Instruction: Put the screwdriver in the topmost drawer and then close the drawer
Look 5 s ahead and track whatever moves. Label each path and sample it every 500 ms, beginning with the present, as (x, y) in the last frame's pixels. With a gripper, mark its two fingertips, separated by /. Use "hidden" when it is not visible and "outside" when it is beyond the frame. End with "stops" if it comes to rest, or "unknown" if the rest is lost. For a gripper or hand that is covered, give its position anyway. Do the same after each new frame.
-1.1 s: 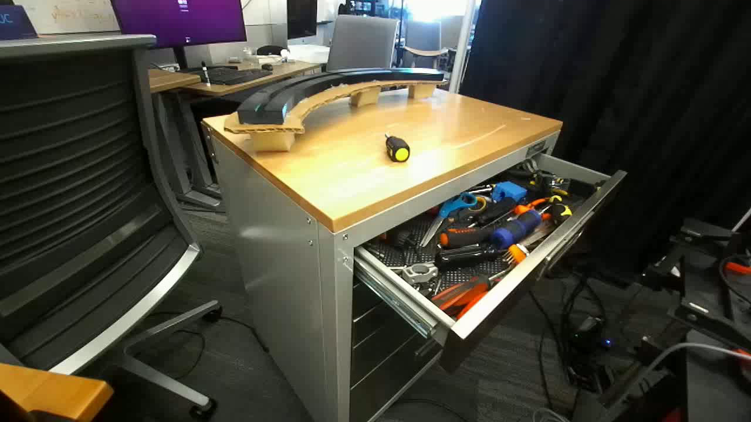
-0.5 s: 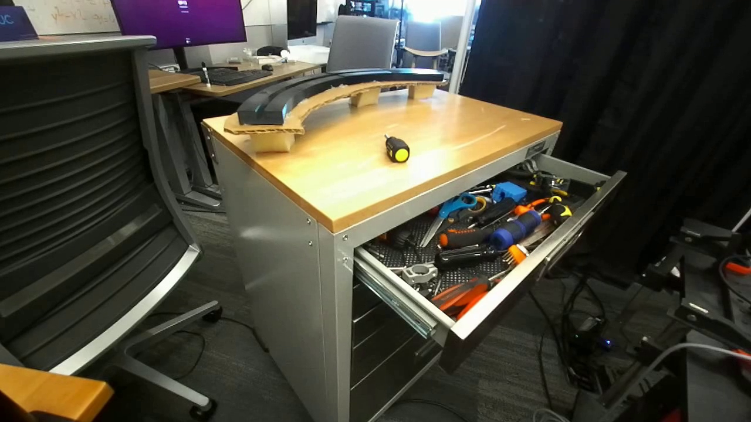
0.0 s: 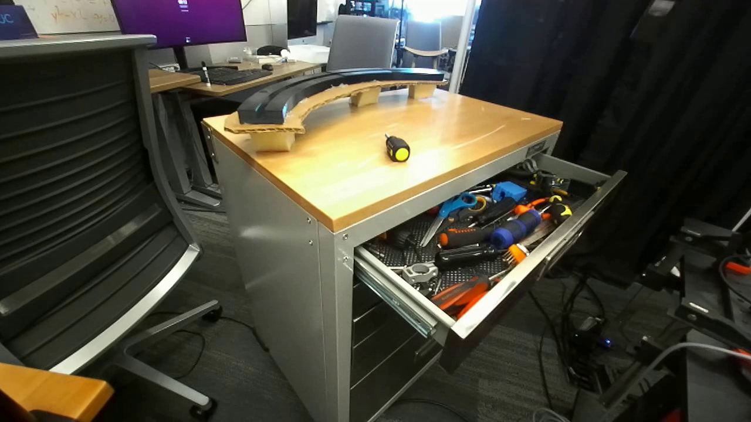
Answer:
black and yellow screwdriver: (397, 148) (397, 148) (397, 148) (395, 145) (401, 145) (410, 151) (452, 200) (477, 266) (474, 264) (456, 253) (441, 244)
black-fronted metal tool drawer: (488, 244) (488, 244) (488, 244) (488, 244) (488, 244) (488, 244) (488, 244) (488, 244) (483, 243) (466, 240) (449, 236)
gripper: (648, 30)/(645, 38) (512, 97)/(498, 114) (421, 131)/(396, 151) (393, 138)/(373, 151) (397, 138)/(386, 144) (405, 144)/(396, 151) (452, 195)/(450, 207) (511, 228)/(531, 260) (576, 224)/(600, 263) (569, 247)/(568, 264) (515, 234)/(514, 235)

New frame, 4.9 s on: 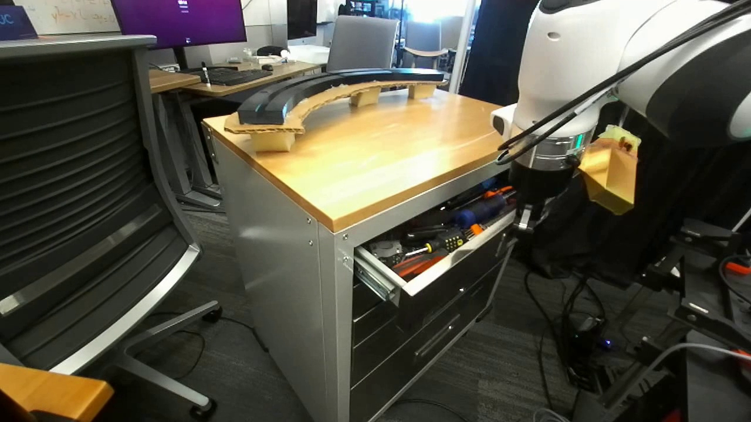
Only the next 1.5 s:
black-fronted metal tool drawer: (451, 237) (436, 231) (431, 226) (431, 226)
gripper: (521, 238)/(521, 238) (478, 215)/(477, 219) (451, 202)/(449, 209) (486, 193)/(480, 226)

